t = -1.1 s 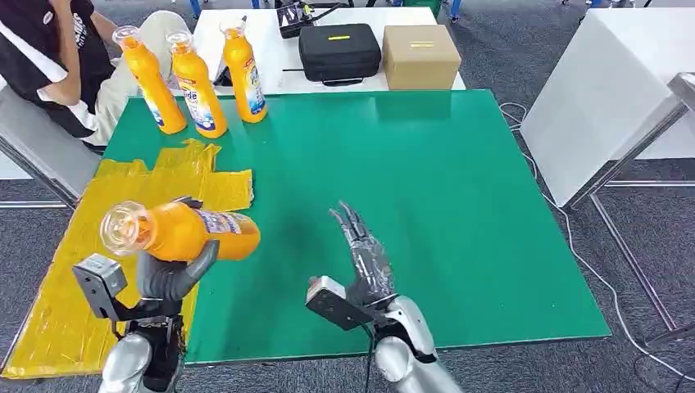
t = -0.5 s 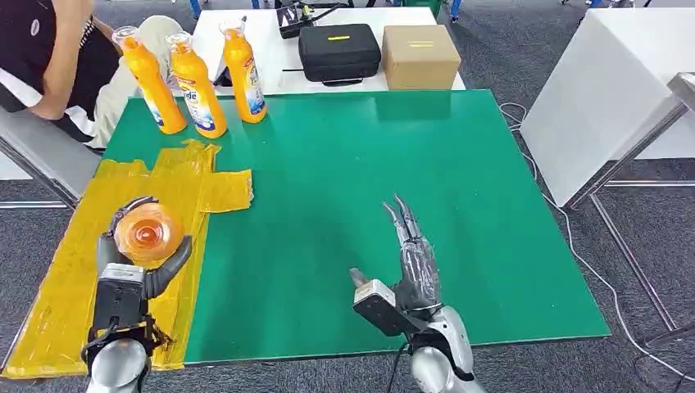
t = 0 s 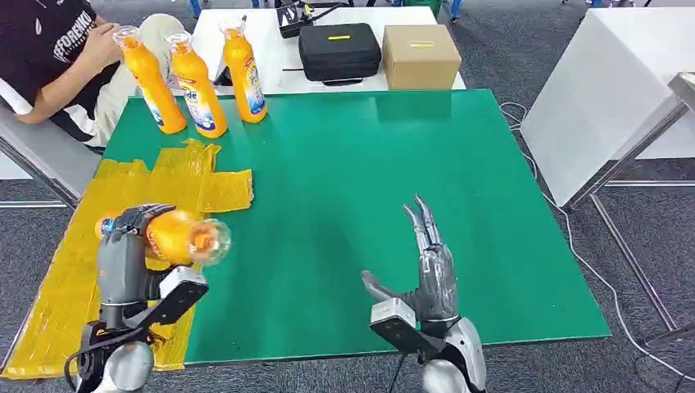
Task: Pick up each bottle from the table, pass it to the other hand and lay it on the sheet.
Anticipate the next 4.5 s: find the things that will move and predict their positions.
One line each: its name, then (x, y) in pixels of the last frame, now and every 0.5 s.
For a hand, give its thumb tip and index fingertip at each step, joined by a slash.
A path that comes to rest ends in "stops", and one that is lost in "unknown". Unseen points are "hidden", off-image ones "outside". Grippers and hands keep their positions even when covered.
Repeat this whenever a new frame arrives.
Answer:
orange detergent bottle: (164, 236) (207, 245) (175, 246) (172, 252) (174, 255) (174, 255) (172, 255) (169, 253) (166, 252) (164, 251)
left robot hand: (187, 264)/(174, 206) (224, 270)/(233, 228) (202, 267)/(198, 223) (201, 269)/(199, 221) (209, 267)/(204, 213) (217, 261)/(185, 202) (226, 272)/(179, 206) (239, 308)/(201, 232) (251, 344)/(223, 258) (258, 366)/(236, 274)
right robot hand: (364, 275)/(405, 206) (344, 286)/(380, 211) (332, 284)/(363, 207) (326, 289)/(354, 211) (326, 288)/(356, 212) (336, 288)/(372, 212) (347, 294)/(387, 217) (355, 310)/(396, 229) (363, 326)/(405, 241) (368, 335)/(410, 248)
human hand on the left: (115, 26)/(126, 38) (128, 59)/(141, 74) (136, 66)/(149, 82) (141, 69)/(154, 85) (145, 74)/(158, 89) (141, 69)/(154, 86) (140, 86)/(147, 107) (144, 139)/(140, 165) (148, 191)/(133, 223) (151, 223)/(129, 258)

